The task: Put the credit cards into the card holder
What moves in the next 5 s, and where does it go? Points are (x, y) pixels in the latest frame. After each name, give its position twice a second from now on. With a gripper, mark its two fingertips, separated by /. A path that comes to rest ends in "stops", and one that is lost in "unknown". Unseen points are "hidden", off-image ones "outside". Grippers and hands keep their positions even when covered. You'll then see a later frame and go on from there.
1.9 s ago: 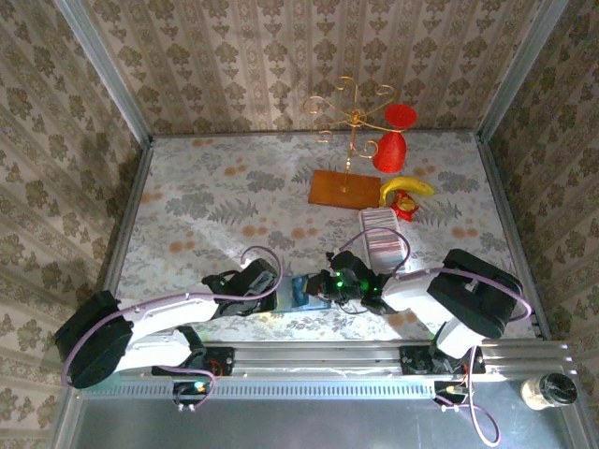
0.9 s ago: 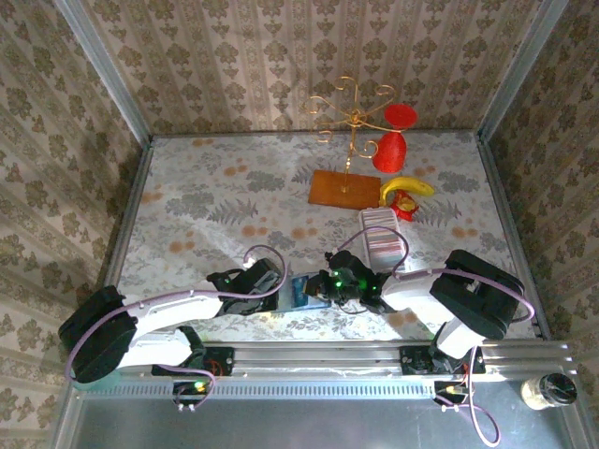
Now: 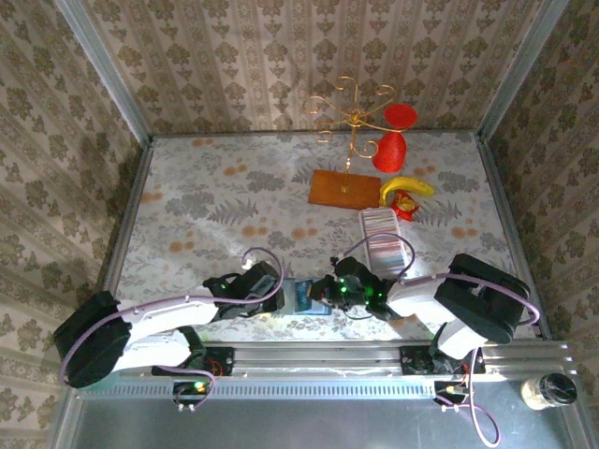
blue credit card: (304, 296) (297, 294) (299, 295) (293, 295) (289, 295) stops
robot's right gripper: (310, 295)/(310, 295) (302, 293)/(302, 293) (304, 294)/(307, 296) (299, 295)/(301, 295) (295, 295)/(297, 296) (304, 294)/(309, 296) (301, 296)/(301, 296) (295, 296)/(295, 296) (307, 297)/(314, 298) (313, 304)/(322, 305) (309, 303)/(318, 305)

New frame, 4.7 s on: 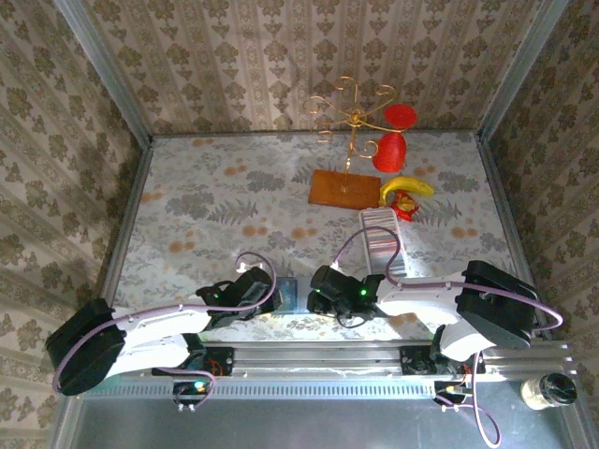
robot's left gripper: (273, 297)/(278, 296) (274, 297)/(278, 296) (274, 297)/(278, 296) (274, 297)/(279, 296) (274, 297)/(279, 296) (275, 297)/(279, 296) (275, 297)/(279, 296) (266, 302)/(272, 301) (254, 299)/(263, 297) (263, 288)/(274, 285) (273, 286)/(283, 283)
robot's right gripper: (313, 305)/(323, 307) (309, 303)/(318, 305) (309, 303)/(317, 305) (298, 298)/(305, 299) (301, 298)/(308, 300) (310, 298)/(310, 298) (308, 294)/(308, 294) (285, 295)/(294, 296) (282, 274)/(301, 272) (358, 265)/(371, 231) (401, 282)/(398, 252)

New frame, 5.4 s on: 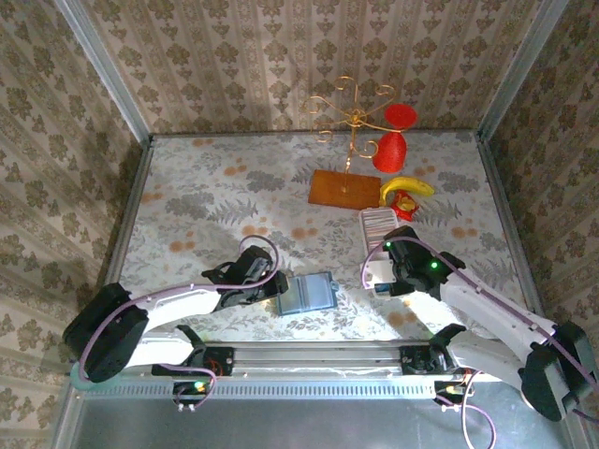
blue credit card: (388, 285) (388, 285) hidden hidden hidden hidden (347, 259) (322, 277) (315, 283) stops
robot's left gripper: (275, 286)/(285, 283) (277, 285)/(287, 282) (282, 284)/(291, 281) (285, 285)/(294, 283) (284, 283)/(293, 281) (281, 280)/(289, 278) (281, 284)/(285, 283) (287, 290)/(289, 289) (288, 291)/(289, 291) stops
robot's right gripper: (392, 281)/(387, 251) (389, 284)/(383, 255) (390, 283)/(386, 265) (391, 280)/(389, 271) (390, 277)/(389, 273) (392, 280)/(392, 279) (368, 258)/(368, 258) (320, 277)/(320, 277) (319, 282)/(319, 282) stops

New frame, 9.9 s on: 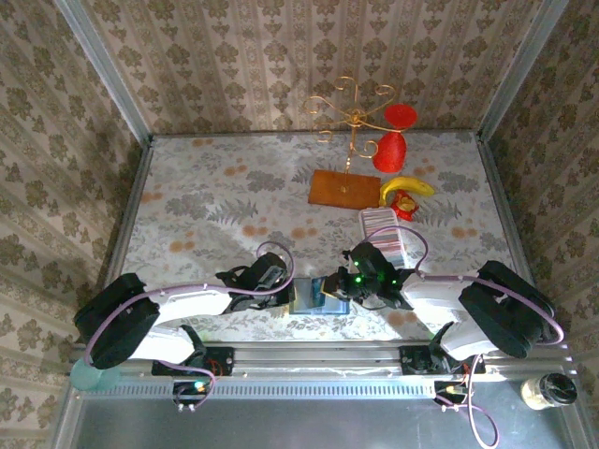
blue credit card: (319, 292) (319, 293) (319, 294) (318, 295) (318, 295) (315, 296) (313, 297) (305, 296) stops
robot's right gripper: (323, 290)/(323, 290) (323, 293)/(323, 293) (323, 293)/(323, 293) (322, 294)/(322, 294) (326, 295)/(330, 296) (319, 297)/(323, 298) (322, 298)/(327, 299) (311, 298)/(316, 298) (315, 293)/(325, 294) (327, 304)/(339, 305) (321, 306)/(336, 307)

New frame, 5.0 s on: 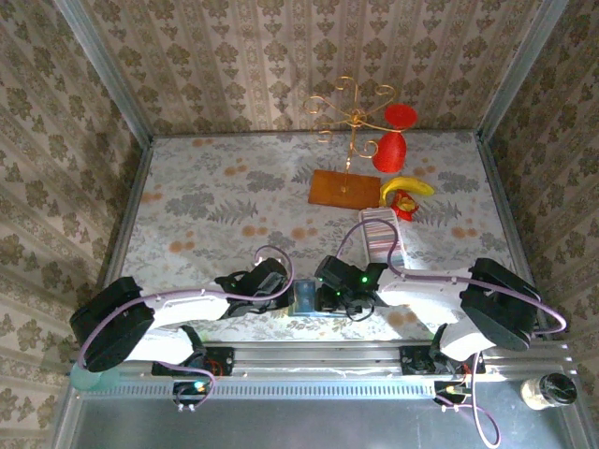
robot's left gripper: (292, 295)/(292, 295) (291, 297)/(291, 297) (290, 297)/(291, 297) (287, 298)/(287, 298) (268, 298)/(275, 296) (243, 298)/(250, 296) (217, 289)/(232, 283) (222, 282)/(239, 275) (268, 276)/(285, 275) (277, 268)/(293, 272) (265, 271)/(283, 274)
robot's right gripper: (321, 306)/(336, 307) (311, 301)/(325, 303) (305, 295)/(319, 299) (300, 295)/(313, 299) (297, 298)/(310, 302) (279, 299)/(292, 302) (250, 287)/(262, 291) (279, 247)/(292, 245) (357, 279)/(360, 248) (391, 283)/(386, 255) (390, 288)/(383, 261)

